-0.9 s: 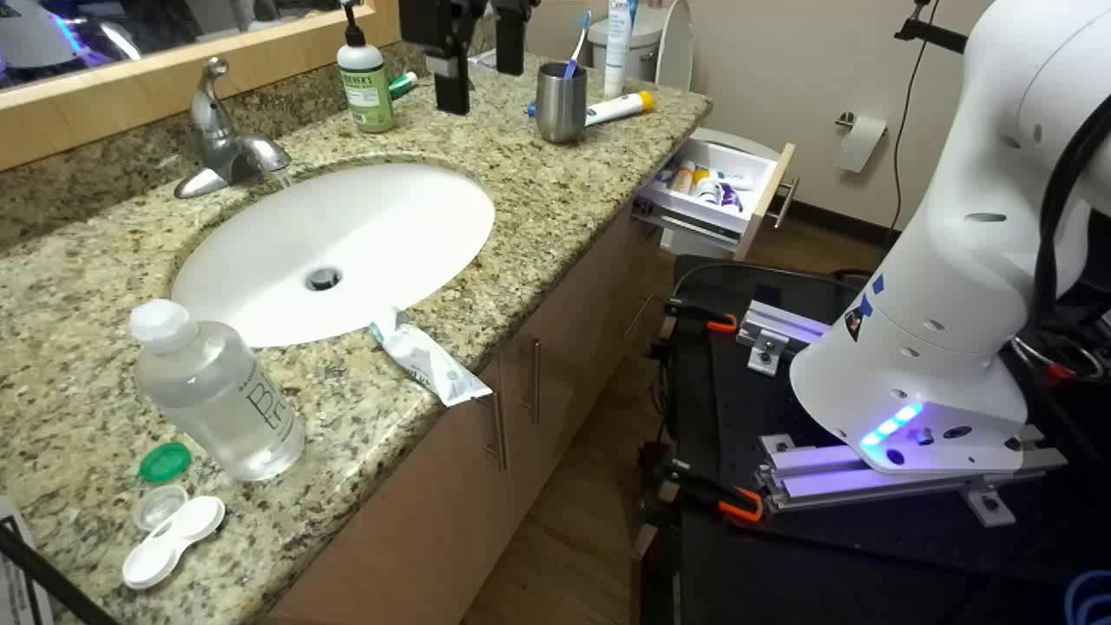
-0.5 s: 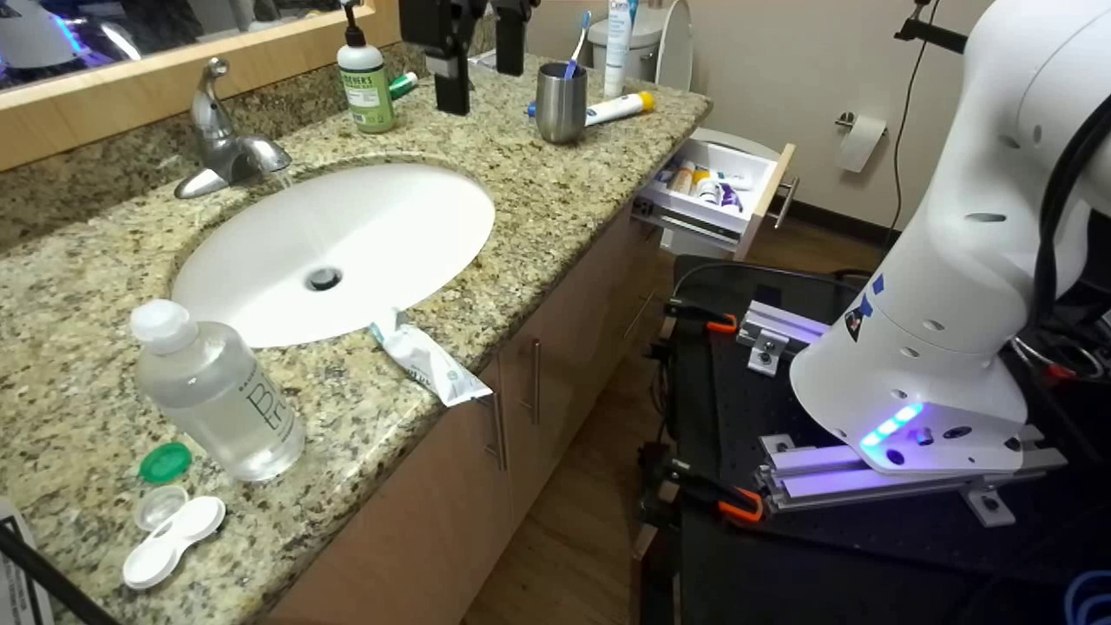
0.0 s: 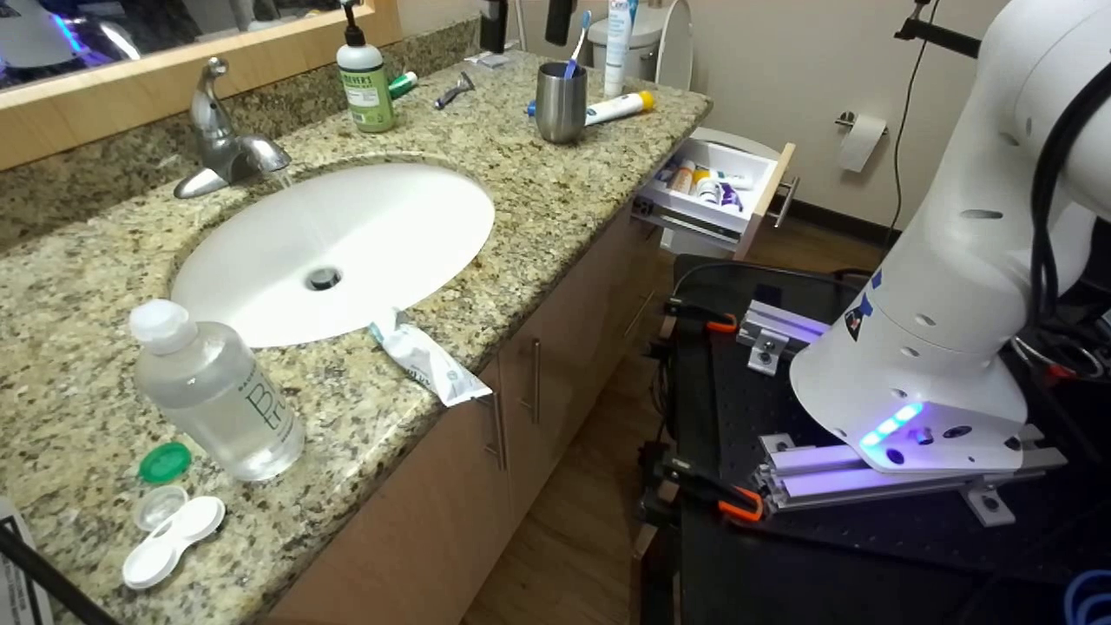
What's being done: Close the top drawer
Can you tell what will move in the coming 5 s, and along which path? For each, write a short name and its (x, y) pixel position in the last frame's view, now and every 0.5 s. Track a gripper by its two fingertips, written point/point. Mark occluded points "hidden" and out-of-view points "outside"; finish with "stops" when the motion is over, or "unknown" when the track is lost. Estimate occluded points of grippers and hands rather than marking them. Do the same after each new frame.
white drawer with wooden front: (713, 194) (713, 194) (713, 194) (713, 194) (713, 194) (713, 194) (713, 194) (713, 194) (713, 194) (710, 194) (690, 188)
gripper: (553, 40)/(497, 48) (642, 69)/(589, 63) (649, 70)/(597, 63) (742, 79)/(698, 82) (822, 96)/(775, 99) (831, 129)/(777, 132) (827, 138)/(773, 143) (851, 162)/(794, 170) (873, 176)/(815, 184) (846, 179)/(792, 180) (821, 170)/(775, 162)

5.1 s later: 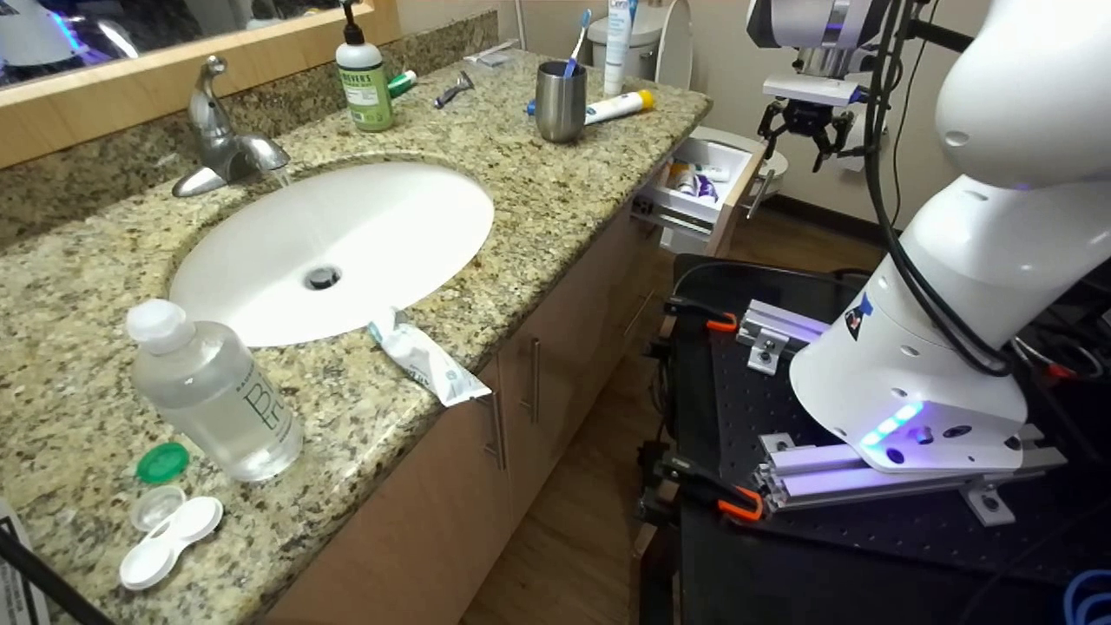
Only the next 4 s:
white drawer with wooden front: (687, 187) (662, 180) (637, 172) (637, 172) (637, 172) (637, 172) (622, 168) stops
gripper: (816, 169)/(771, 159) (766, 170)/(727, 153) (745, 168)/(703, 152) (847, 161)/(792, 163) (790, 175)/(743, 164) (756, 193)/(717, 175) (730, 189)/(697, 167) (743, 196)/(706, 177) (837, 168)/(789, 158)

